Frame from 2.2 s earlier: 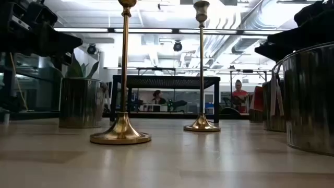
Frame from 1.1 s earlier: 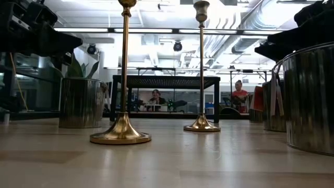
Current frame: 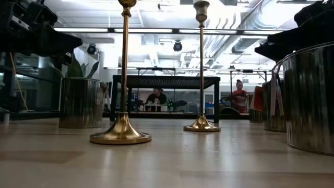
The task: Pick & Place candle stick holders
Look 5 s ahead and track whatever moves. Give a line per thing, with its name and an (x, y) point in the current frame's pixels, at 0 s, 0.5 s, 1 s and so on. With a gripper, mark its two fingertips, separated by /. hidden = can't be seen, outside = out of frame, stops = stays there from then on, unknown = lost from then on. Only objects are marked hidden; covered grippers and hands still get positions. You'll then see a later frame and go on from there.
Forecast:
robot's right gripper: (266, 42)/(254, 51) (266, 42)/(254, 51) (266, 42)/(254, 51) (266, 41)/(254, 52) (265, 37)/(255, 55) (265, 38)/(257, 56) (257, 53)/(267, 62) (264, 78)/(281, 79) (256, 84)/(272, 82) (256, 87)/(273, 84) (253, 86)/(270, 83)

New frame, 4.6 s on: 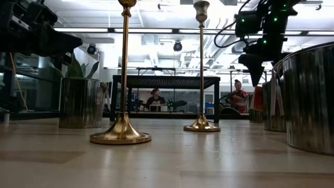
robot's right gripper: (256, 86)/(273, 83) (254, 87)/(271, 84) (256, 97)/(273, 93) (256, 98)/(274, 93) (258, 97)/(276, 92) (256, 93)/(274, 89) (257, 95)/(276, 90) (260, 96)/(280, 91) (260, 97)/(280, 93) (257, 102)/(278, 99) (256, 109)/(276, 107)

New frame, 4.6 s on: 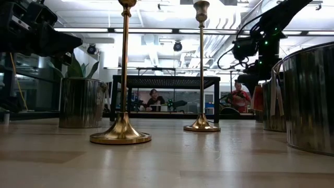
metal can with pale tag: (266, 108) (265, 108) (264, 108) (264, 108) (264, 108) (265, 105) (261, 95) (250, 75) (231, 57) (210, 54) (198, 57)
robot's right gripper: (257, 104)/(277, 101) (255, 110)/(276, 108) (255, 113)/(275, 110) (257, 113)/(275, 110) (258, 113)/(275, 111) (260, 109)/(278, 109) (255, 101)/(272, 100) (243, 77)/(256, 78) (224, 58)/(234, 62) (206, 55)/(209, 58) (199, 60)/(194, 60)

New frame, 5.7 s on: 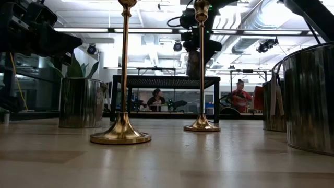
metal can with pale tag: (197, 65) (198, 70) (197, 70) (197, 70) (195, 70) (194, 71) (190, 71) (188, 71) (191, 71) (193, 72) (194, 72)
robot's right gripper: (201, 68)/(192, 66) (201, 73)/(191, 71) (200, 73)/(192, 71) (199, 72)/(192, 71) (195, 71)/(192, 71) (194, 71)/(191, 71) (188, 67)/(187, 69) (189, 67)/(188, 69) (191, 65)/(191, 66) stops

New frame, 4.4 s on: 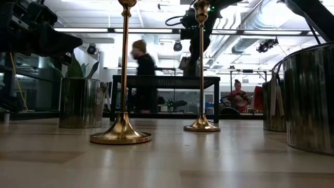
robot's right gripper: (192, 63)/(191, 65) (193, 63)/(193, 64) (192, 62)/(194, 64) (191, 60)/(194, 62) (191, 59)/(194, 61) (190, 50)/(195, 53) (208, 25)/(210, 30) (235, 21)/(235, 27) (265, 30)/(257, 37) (296, 40)/(272, 51) (302, 58)/(276, 68)

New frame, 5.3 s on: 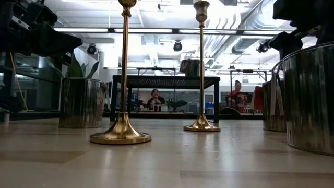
robot's right gripper: (315, 60)/(283, 71) (308, 78)/(276, 84) (305, 83)/(273, 87) (304, 98)/(271, 100) (305, 110)/(271, 111) (301, 110)/(269, 111) (301, 110)/(269, 111) (297, 111)/(267, 111) (297, 111)/(267, 111) (297, 111)/(268, 111) (295, 108)/(267, 109)

